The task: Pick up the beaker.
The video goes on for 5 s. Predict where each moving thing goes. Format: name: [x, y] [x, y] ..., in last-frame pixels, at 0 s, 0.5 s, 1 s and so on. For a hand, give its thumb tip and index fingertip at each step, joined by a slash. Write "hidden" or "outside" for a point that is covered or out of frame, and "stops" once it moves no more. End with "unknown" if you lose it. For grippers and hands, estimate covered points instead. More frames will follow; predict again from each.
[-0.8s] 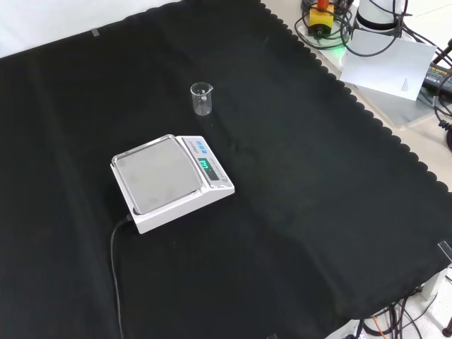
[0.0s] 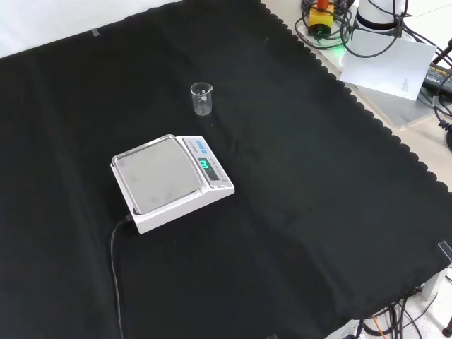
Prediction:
white five-fingered robot hand: outside outside outside [225, 12]/[189, 13] [221, 27]/[187, 29] [218, 42]/[185, 46] [215, 55]/[182, 60] [213, 60]/[181, 65] [211, 69]/[180, 73] [210, 80]/[180, 85] [211, 85]/[179, 89]

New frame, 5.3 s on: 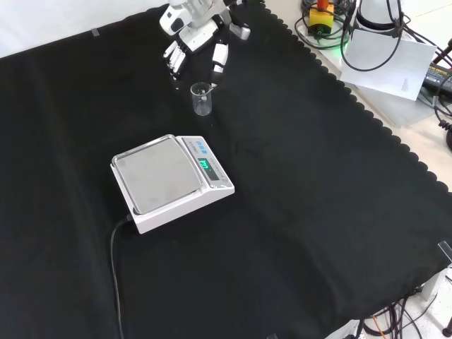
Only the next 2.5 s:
clear glass beaker: [202, 99] [202, 99] [202, 99] [202, 97] [200, 92] [198, 84]
white five-fingered robot hand: [213, 86]/[177, 89] [221, 95]/[179, 100] [220, 98]/[182, 105] [216, 100]/[190, 107] [211, 94]/[192, 99] [210, 87]/[189, 90]

